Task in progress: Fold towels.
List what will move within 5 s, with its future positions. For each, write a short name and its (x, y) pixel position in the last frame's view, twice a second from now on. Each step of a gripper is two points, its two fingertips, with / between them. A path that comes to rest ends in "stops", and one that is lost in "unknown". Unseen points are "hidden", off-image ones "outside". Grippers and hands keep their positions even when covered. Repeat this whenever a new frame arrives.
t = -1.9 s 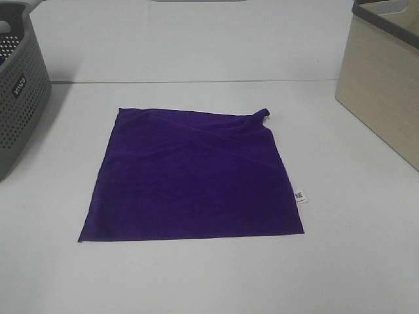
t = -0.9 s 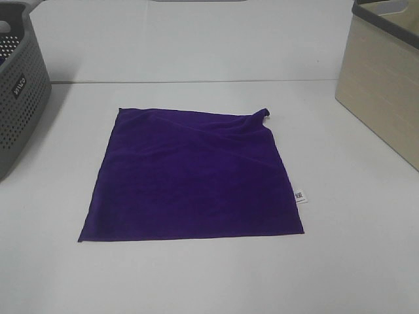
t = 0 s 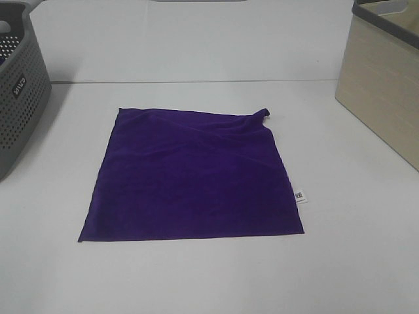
left gripper: outside outside outside outside outside outside outside (10, 177)/(0, 188) (67, 200)/(10, 207) (86, 218)/(36, 226) (95, 212)/(48, 224)
right gripper: outside outside outside outside outside outside (408, 123)/(418, 133) (418, 122)/(418, 133) (342, 151)/(391, 162) (331, 186)/(380, 197) (310, 196)/(353, 213)

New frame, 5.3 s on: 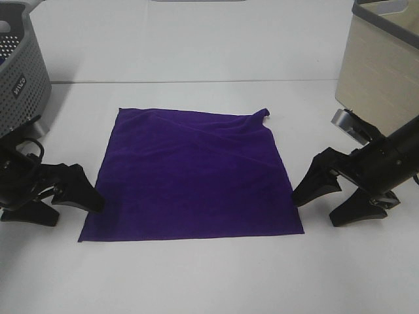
purple towel: (192, 175) (192, 175) (192, 175) (193, 175) (196, 176) (196, 174) (195, 156) (192, 126) (191, 122) (191, 127) (191, 129)
left gripper: (101, 207)/(56, 221) (101, 207)/(56, 221) (109, 209)/(63, 223) (127, 214)/(87, 227) (141, 221)/(121, 229) (136, 221)/(131, 224) (138, 177)/(133, 181) (147, 109)/(143, 113) (148, 99)/(143, 102) (146, 106)/(119, 106) (136, 116)/(99, 123)
right gripper: (295, 202)/(333, 222) (294, 201)/(332, 221) (290, 199)/(328, 218) (280, 198)/(310, 212) (269, 207)/(279, 214) (269, 206)/(273, 210) (269, 163)/(274, 166) (264, 96)/(268, 99) (260, 96)/(264, 99) (253, 103)/(277, 103) (253, 98)/(288, 95)

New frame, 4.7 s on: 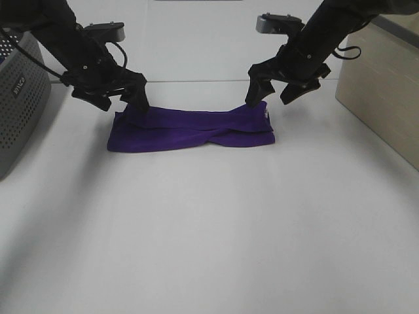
purple towel: (191, 129) (191, 129) (202, 129) (204, 130) (196, 127) (212, 129) (226, 130) stops
left gripper: (145, 110)/(106, 109) (131, 119)/(96, 130) (160, 120)/(125, 129) (163, 123)/(145, 127) (148, 106)/(143, 109) (197, 108)/(191, 111) (248, 107)/(224, 111) (260, 99)/(230, 101) (146, 44)/(110, 40) (38, 20)/(16, 14) outside
right gripper: (251, 105)/(285, 102) (254, 95)/(289, 92) (256, 95)/(291, 92) (259, 101)/(295, 99) (263, 97)/(300, 95) (267, 62)/(306, 62) (263, 47)/(303, 50) (267, 30)/(308, 33) outside outside outside

